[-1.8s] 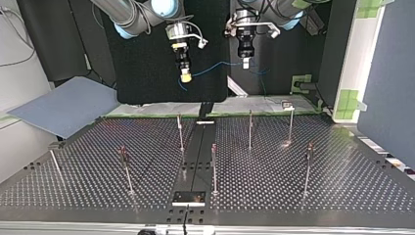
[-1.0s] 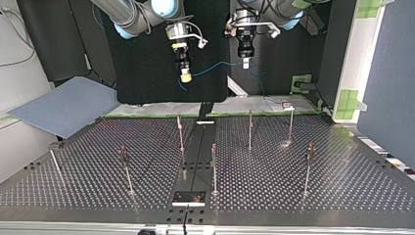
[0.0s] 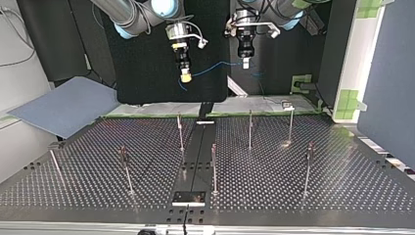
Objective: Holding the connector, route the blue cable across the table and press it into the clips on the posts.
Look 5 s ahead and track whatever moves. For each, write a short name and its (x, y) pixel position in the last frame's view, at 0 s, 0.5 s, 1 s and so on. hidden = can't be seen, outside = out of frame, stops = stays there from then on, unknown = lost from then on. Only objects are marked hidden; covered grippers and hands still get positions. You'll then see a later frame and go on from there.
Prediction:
blue cable: (239, 64) (239, 64) (239, 64) (239, 64) (239, 64) (239, 64) (239, 63) (240, 61) (241, 58) (243, 57) (251, 64)
robot's left gripper: (245, 67) (245, 67) (245, 67) (245, 67) (245, 67) (245, 67) (245, 66) (245, 66) (246, 58) (246, 57) (259, 65)
robot's right gripper: (187, 78) (187, 78) (187, 78) (187, 78) (187, 78) (187, 78) (189, 72) (189, 69) (189, 69) (190, 70) (200, 83)

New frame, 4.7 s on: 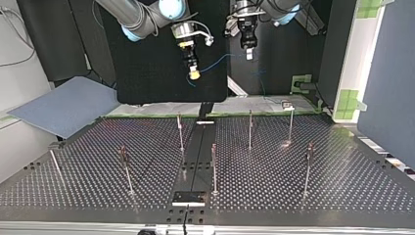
blue cable: (244, 56) (255, 68) (265, 80) (271, 83) (278, 86) (284, 101) (285, 107) (291, 117) (292, 125) (293, 132) (295, 135)
robot's left gripper: (248, 57) (268, 71) (288, 82) (291, 90) (303, 91) (302, 107) (321, 118) (327, 137) (326, 147) (330, 156) (337, 161)
robot's right gripper: (195, 74) (201, 89) (210, 101) (219, 103) (228, 107) (233, 114) (236, 122) (241, 134) (241, 139) (243, 141) (244, 145)

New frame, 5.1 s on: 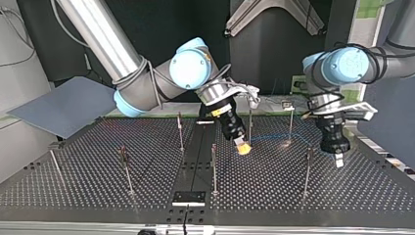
blue cable: (295, 135) (293, 138) (293, 144) stops
robot's left gripper: (340, 164) (332, 167) (344, 175) (343, 163) (330, 145) (318, 129) (314, 136) (302, 138) (294, 147) (286, 156) (287, 161)
robot's right gripper: (243, 144) (238, 147) (233, 149) stops

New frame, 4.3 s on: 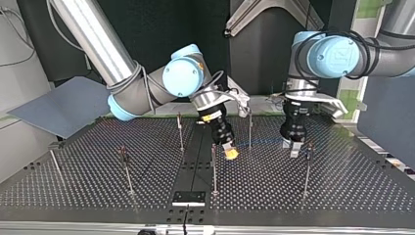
blue cable: (291, 143) (291, 143) (290, 144) (289, 141) (285, 128) (279, 112) (275, 104) (273, 106) (272, 111) (272, 116) (272, 121)
robot's left gripper: (290, 150) (286, 160) (288, 161) (292, 153) (289, 141) (267, 116) (267, 99) (262, 102) (260, 109) (265, 120) (267, 124)
robot's right gripper: (231, 149) (231, 149) (231, 149) (229, 148) (229, 138) (226, 130) (221, 115) (218, 105) (217, 110) (216, 111) (212, 114)

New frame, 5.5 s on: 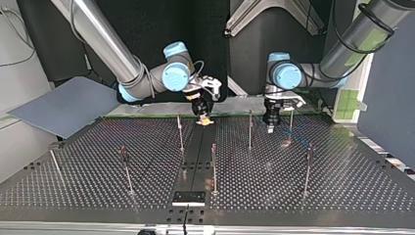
robot's left gripper: (270, 131) (266, 129) (268, 138) (275, 141) (278, 126) (267, 118) (254, 110) (235, 111) (232, 115) (232, 121) (234, 126)
robot's right gripper: (206, 117) (205, 116) (202, 119) (200, 121) (200, 121) (201, 120) (200, 120) (199, 121) (195, 123) stops

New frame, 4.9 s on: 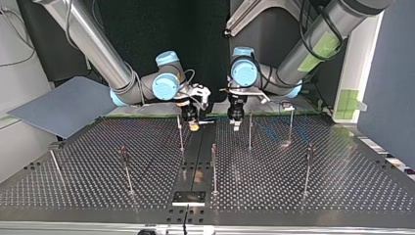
blue cable: (266, 125) (266, 124) (265, 123) (264, 119) (259, 121) (254, 122) (249, 129) (249, 137) (249, 144) (246, 151) (242, 158)
robot's left gripper: (234, 126) (232, 126) (235, 125) (236, 127) (239, 126) (230, 129) (229, 136) (227, 147) (236, 156) (232, 163) (237, 173)
robot's right gripper: (195, 123) (195, 123) (195, 124) (193, 127) (184, 134) (177, 133) (172, 137) (172, 138) (171, 142) (168, 147) (158, 152)

